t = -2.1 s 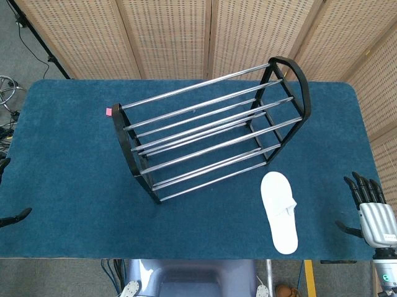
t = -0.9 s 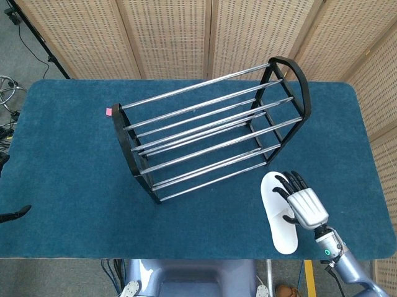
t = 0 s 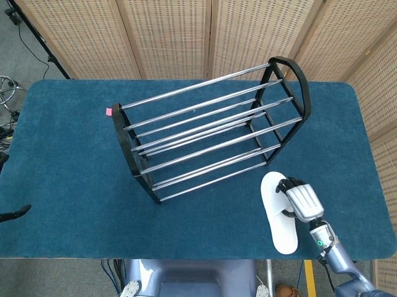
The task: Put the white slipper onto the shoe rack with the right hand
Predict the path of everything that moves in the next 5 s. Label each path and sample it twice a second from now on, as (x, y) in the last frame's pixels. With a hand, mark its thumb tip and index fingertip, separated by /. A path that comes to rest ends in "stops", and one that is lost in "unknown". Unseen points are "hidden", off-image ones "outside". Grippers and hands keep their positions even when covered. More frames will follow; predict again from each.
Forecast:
white slipper: (279, 212) (274, 210) (266, 212) (254, 204) (241, 203) (236, 200) (227, 199) (221, 198) (218, 194) (216, 192) (214, 190)
right robot hand: (282, 212)/(277, 191) (279, 205)/(277, 196) (274, 207)/(271, 198) (263, 200)/(259, 191) (249, 199)/(245, 190) (244, 196)/(239, 187) (234, 195)/(229, 187) (225, 194)/(217, 185) (220, 190)/(208, 178) (217, 186)/(205, 175) (214, 184)/(202, 172)

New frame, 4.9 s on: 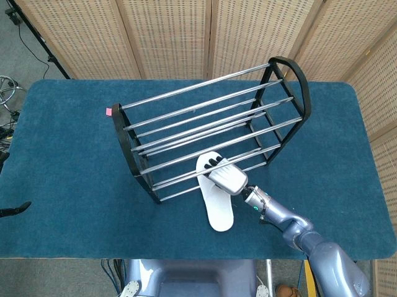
white slipper: (215, 191) (209, 187) (204, 186) (196, 187) (190, 185) (190, 181) (190, 176) stops
right robot hand: (215, 184)/(203, 173) (210, 181)/(197, 170) (204, 180)/(192, 169) (195, 181)/(182, 170) (189, 179)/(176, 169) (189, 175)/(177, 163) (189, 170)/(177, 156) (187, 168)/(174, 155) (187, 169)/(172, 156) (189, 171)/(173, 155) (197, 172)/(181, 157)

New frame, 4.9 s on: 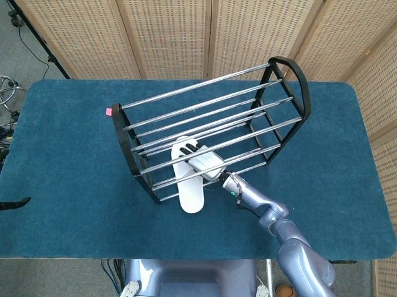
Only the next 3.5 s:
left robot hand: (30, 198)/(9, 150) (33, 199)/(12, 150) (34, 199)/(14, 152) (37, 200)/(18, 152) (40, 201)/(22, 153) (41, 202)/(23, 154) (38, 202)/(20, 153) (41, 206)/(24, 157)
right robot hand: (195, 171)/(179, 157) (205, 172)/(189, 156) (213, 174)/(197, 159) (230, 173)/(216, 158) (246, 173)/(233, 158) (257, 184)/(244, 168) (276, 192)/(264, 179) (309, 200)/(301, 179)

